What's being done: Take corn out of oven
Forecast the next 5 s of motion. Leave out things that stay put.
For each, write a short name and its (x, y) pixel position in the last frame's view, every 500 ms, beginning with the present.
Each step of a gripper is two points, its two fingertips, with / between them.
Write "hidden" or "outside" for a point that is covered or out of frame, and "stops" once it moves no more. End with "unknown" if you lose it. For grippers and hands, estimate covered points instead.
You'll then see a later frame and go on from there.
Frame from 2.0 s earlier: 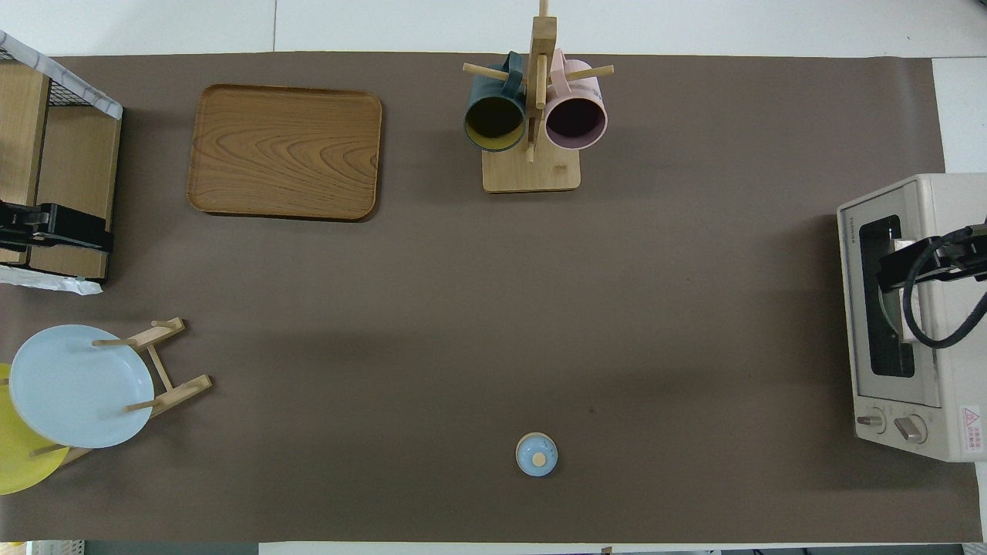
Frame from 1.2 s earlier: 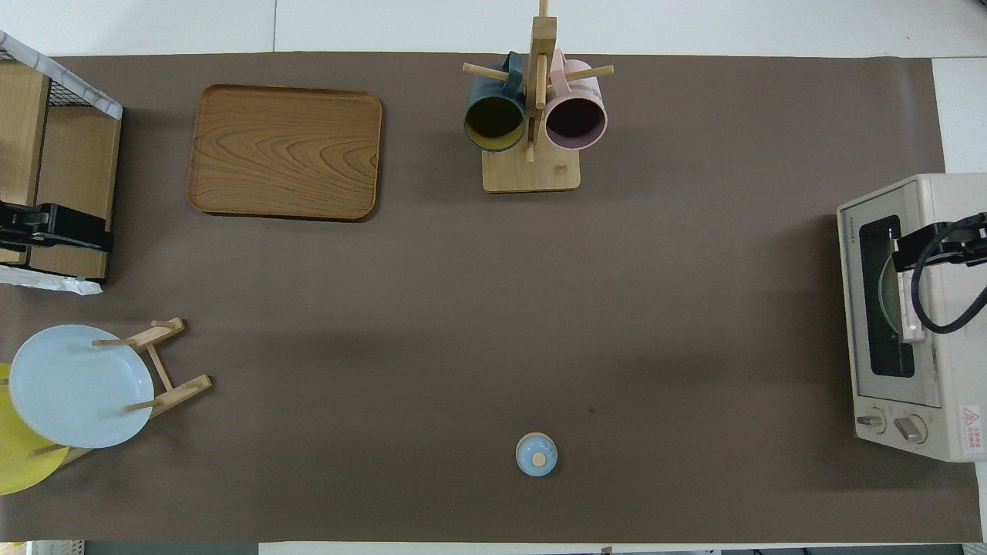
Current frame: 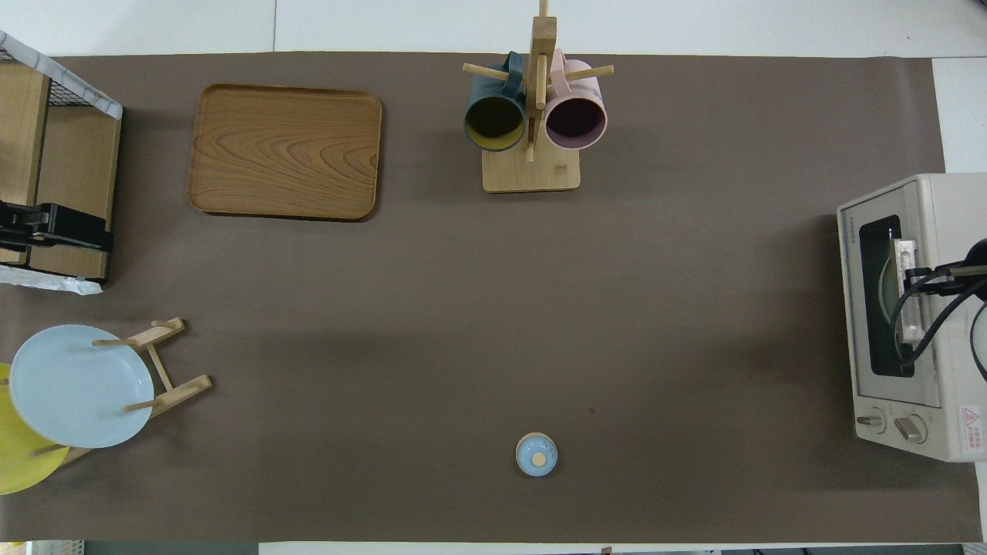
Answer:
toaster oven door: (891, 291) (889, 292) (854, 296) (826, 299) (804, 301) stops
pale green plate: (935, 293) (935, 293) (935, 293) hidden hidden hidden (878, 294) (878, 294) (876, 292) (874, 290) hidden
yellow corn cob: hidden hidden (919, 301) hidden hidden hidden (865, 302) (865, 302) (865, 302) (867, 299) hidden
robot's right gripper: (913, 284)/(913, 284) (903, 288)/(903, 288) (839, 290)/(839, 290) (783, 288)/(782, 288) (745, 287)/(745, 287) (738, 270)/(734, 271) (813, 284)/(790, 284) (835, 305)/(813, 304) (827, 310)/(819, 311) (794, 297)/(792, 297) (620, 291)/(618, 291)

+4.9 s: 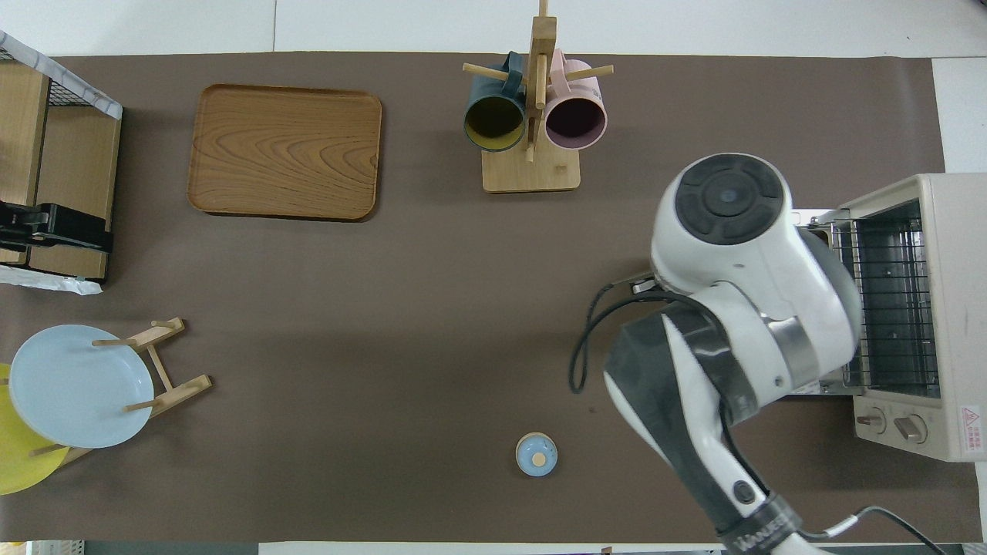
toaster oven door: (797, 302) (797, 302) (797, 302) (797, 302) (797, 302) (797, 302) (798, 302) (811, 300) (878, 293) (891, 291) (891, 291)
pale green plate: hidden (534, 315) (520, 315) (505, 315) (498, 315) stops
yellow corn cob: hidden (549, 315) (523, 317) (496, 319) (483, 321) (483, 321) (483, 321) (483, 321) (483, 321) (483, 321) (477, 311)
robot's left gripper: (102, 240)/(19, 240) (102, 240)/(19, 240) (101, 240)/(19, 240) (100, 240)/(18, 240) (138, 239)/(55, 240) (318, 260)/(241, 267) (451, 298)/(388, 307) (506, 310)/(451, 319) (512, 310)/(459, 319) (506, 311)/(465, 319) (495, 306)/(468, 311)
robot's right gripper: (648, 290)/(646, 290) (480, 314)/(478, 314) (448, 310)/(444, 309) (478, 299)/(462, 298) (629, 285)/(622, 284) (734, 289)/(734, 289) (740, 290)/(739, 290) (767, 288)/(767, 288) (899, 280)/(899, 280) (956, 280)/(941, 284) (931, 271)/(894, 279)

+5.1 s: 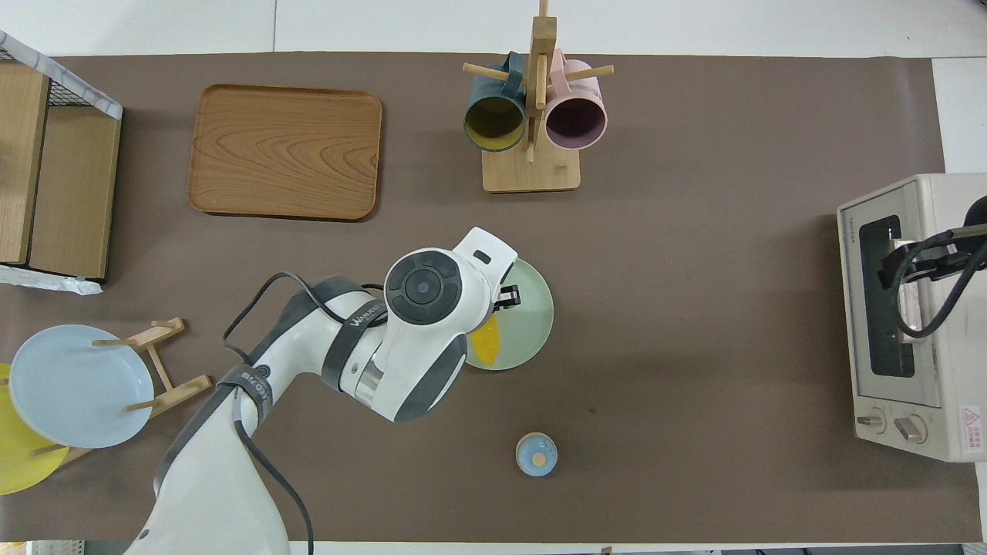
yellow corn cob: (477, 310) (348, 212) (246, 173) (263, 141) (273, 138) stops
robot's left gripper: (492, 301)/(465, 306) (360, 203)/(330, 211) (251, 161)/(224, 166) (281, 138)/(256, 141) (287, 133)/(249, 137) (225, 128)/(164, 136) (131, 203)/(51, 211) (64, 280)/outside (111, 271)/(30, 280) (126, 257)/(47, 265) (118, 242)/(38, 250)
robot's right gripper: (929, 271)/(889, 278) (945, 266)/(865, 276) (933, 267)/(851, 273) (950, 268)/(867, 272) (947, 267)/(864, 272) (954, 264)/(871, 268) stops

